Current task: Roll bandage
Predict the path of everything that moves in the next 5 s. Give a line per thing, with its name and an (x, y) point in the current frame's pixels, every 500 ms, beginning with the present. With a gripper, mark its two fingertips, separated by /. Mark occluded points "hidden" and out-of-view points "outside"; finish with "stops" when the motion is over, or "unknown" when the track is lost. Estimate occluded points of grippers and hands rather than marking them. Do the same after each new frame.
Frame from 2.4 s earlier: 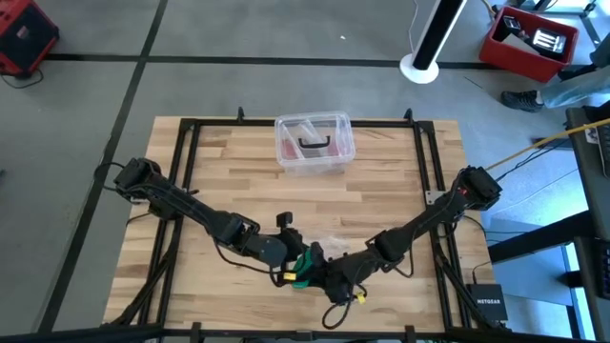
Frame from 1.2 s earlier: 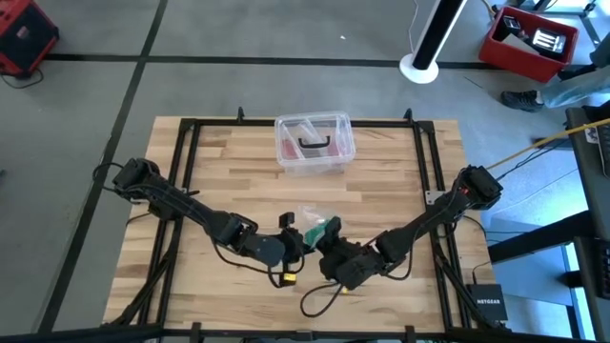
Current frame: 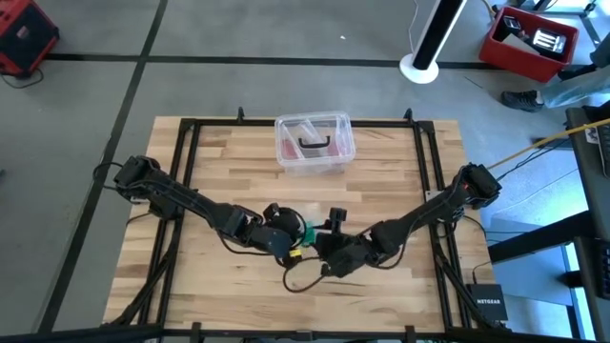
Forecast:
green bandage: (305, 234) (310, 256) (313, 253) (317, 252) (319, 247) (315, 241) (322, 247) (322, 240) (322, 238) (321, 238) (315, 239)
clear plastic zip bag: (309, 230) (316, 248) (320, 247) (322, 249) (324, 249) (321, 243) (327, 244) (324, 238) (323, 236) stops
robot's left gripper: (302, 233)/(302, 233) (306, 251)/(306, 251) (309, 247)/(309, 247) (310, 244)/(310, 244) (309, 244)/(309, 244) (311, 237)/(311, 237) (298, 219)/(297, 227) (288, 231)/(288, 238) (292, 242)/(293, 249) (299, 241)/(300, 246) (297, 241)/(297, 242)
robot's right gripper: (310, 242)/(313, 227) (335, 267)/(331, 254) (335, 256)/(334, 244) (331, 259)/(330, 246) (338, 246)/(338, 245) (337, 242)/(337, 242) (335, 237)/(335, 237) (336, 229)/(336, 229) (337, 229)/(337, 229) (336, 229)/(336, 229) (342, 231)/(342, 227)

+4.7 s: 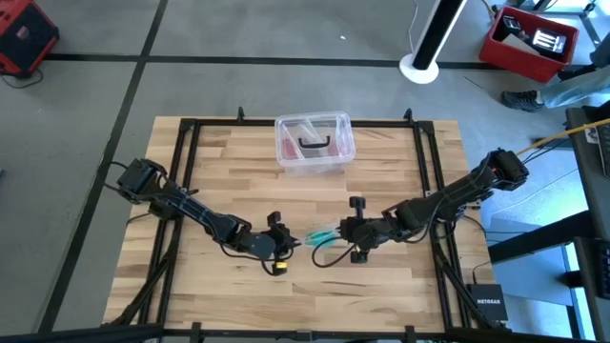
robot's left gripper: (299, 243)/(300, 243) (292, 239)/(292, 240) (293, 238)/(293, 239) (293, 238)/(293, 239) (292, 239)/(292, 240) (289, 242)/(289, 243) (294, 236)/(294, 237) (300, 226)/(302, 233) (306, 229)/(307, 232) stops
robot's right gripper: (336, 229)/(336, 229) (342, 230)/(342, 220) (293, 241)/(292, 231) (290, 241)/(290, 236) (291, 234)/(291, 233) (303, 228)/(303, 228) (305, 226)/(305, 226) (304, 227)/(304, 226) (304, 227)/(304, 226) (300, 227)/(300, 223) (302, 232)/(301, 225)

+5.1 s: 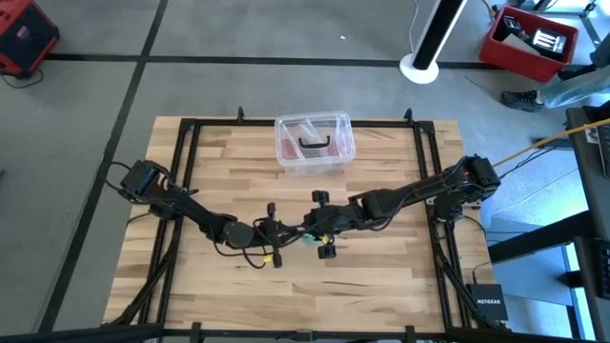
green bandage: (313, 234) (317, 235) (320, 235) (322, 236) (322, 236) (322, 236) (322, 236) (322, 236) (322, 235) (327, 236) (332, 236)
clear plastic zip bag: (320, 233) (324, 234) (327, 235) (330, 235) (330, 235) (330, 235) (330, 235) (330, 235) (329, 234) (331, 236) (333, 237)
robot's left gripper: (303, 232)/(303, 232) (303, 232)/(303, 232) (302, 232)/(302, 232) (304, 231)/(304, 234) (309, 229)/(310, 235) (308, 230)/(308, 234) (307, 229)/(307, 235) (308, 227)/(308, 233) (308, 228)/(308, 228) (301, 204)/(301, 204) (306, 218)/(307, 220)
robot's right gripper: (303, 231)/(303, 225) (302, 230)/(302, 228) (308, 230)/(308, 229) (310, 232)/(310, 230) (310, 232)/(310, 230) (310, 232)/(310, 230) (311, 232)/(311, 230) (310, 232)/(310, 230) (310, 231)/(310, 230) (312, 224)/(312, 223) (322, 229)/(323, 228)

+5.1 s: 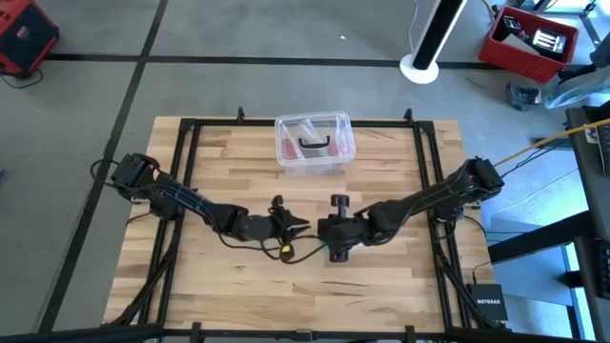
green bandage: (333, 236) (326, 237) (320, 238) (317, 238) (315, 237) (315, 237) (309, 244) (299, 246) (305, 240) (315, 234) (300, 231)
clear plastic zip bag: (334, 237) (328, 238) (324, 239) (322, 239) (320, 238) (319, 237) (314, 242) (306, 247) (309, 244) (317, 241) (301, 240)
robot's right gripper: (322, 228)/(322, 226) (318, 229)/(318, 227) (314, 229)/(314, 227) (312, 231)/(312, 227) (316, 230)/(316, 223) (314, 231)/(314, 226) (315, 230)/(315, 227) (320, 234)/(320, 233) (321, 236)/(321, 236) (325, 239)/(325, 232) (338, 246)/(338, 235)

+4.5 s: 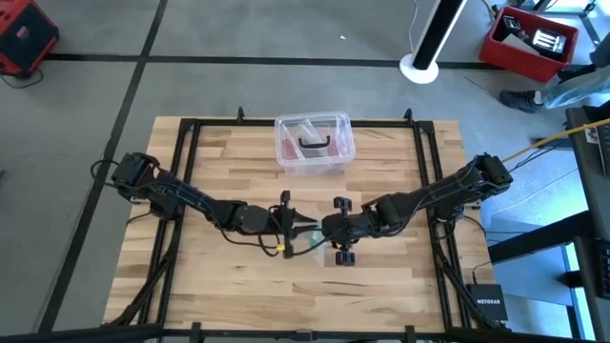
green bandage: (315, 234) (300, 231) (298, 232) (309, 234) (319, 237) (330, 239) (330, 231) (329, 224) (324, 227) (320, 230) (315, 233)
clear plastic zip bag: (317, 241) (301, 240) (296, 236) (306, 237) (315, 237) (325, 237) (323, 231) (322, 226) (319, 228) (316, 230) (313, 232)
robot's left gripper: (316, 223)/(316, 226) (310, 223)/(311, 230) (282, 234)/(283, 240) (278, 243)/(278, 249) (281, 243)/(281, 249) (285, 230)/(285, 237) (288, 222)/(290, 232) (293, 221)/(294, 233) (295, 226)/(295, 239) (293, 225)/(293, 238) (289, 222)/(290, 235)
robot's right gripper: (325, 239)/(325, 232) (338, 246)/(338, 235) (315, 265)/(311, 254) (297, 263)/(292, 254) (297, 249)/(297, 249) (333, 223)/(333, 222) (339, 220)/(339, 219) (334, 221)/(334, 221) stops

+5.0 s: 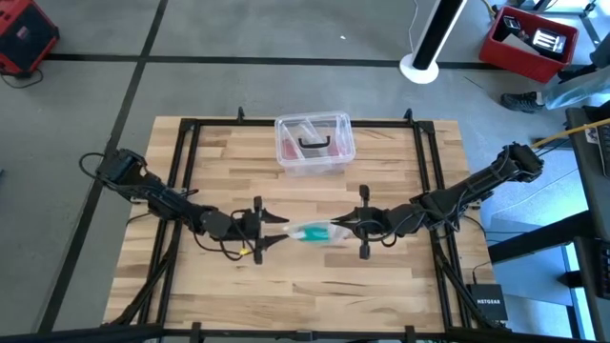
green bandage: (315, 233) (320, 227) (319, 228) (319, 227) (300, 225) (295, 225) (293, 226) (289, 231) stops
clear plastic zip bag: (313, 232) (315, 228) (315, 228) (315, 227) (308, 226) (303, 225) (300, 226) (295, 229) stops
robot's left gripper: (289, 222)/(290, 235) (289, 222)/(290, 235) (290, 223)/(290, 231) (291, 223)/(291, 223) (282, 227)/(282, 227) (282, 225)/(282, 225) (281, 226)/(281, 226) (281, 227)/(281, 227) (281, 227)/(281, 227) (282, 221)/(282, 225) (289, 223)/(290, 231)
robot's right gripper: (331, 221)/(331, 221) (331, 221)/(331, 221) (331, 221)/(331, 221) (331, 221)/(331, 220) (333, 218)/(334, 209) (283, 228)/(282, 217) (279, 227)/(278, 220) (282, 225)/(281, 223) (292, 227)/(292, 225) stops

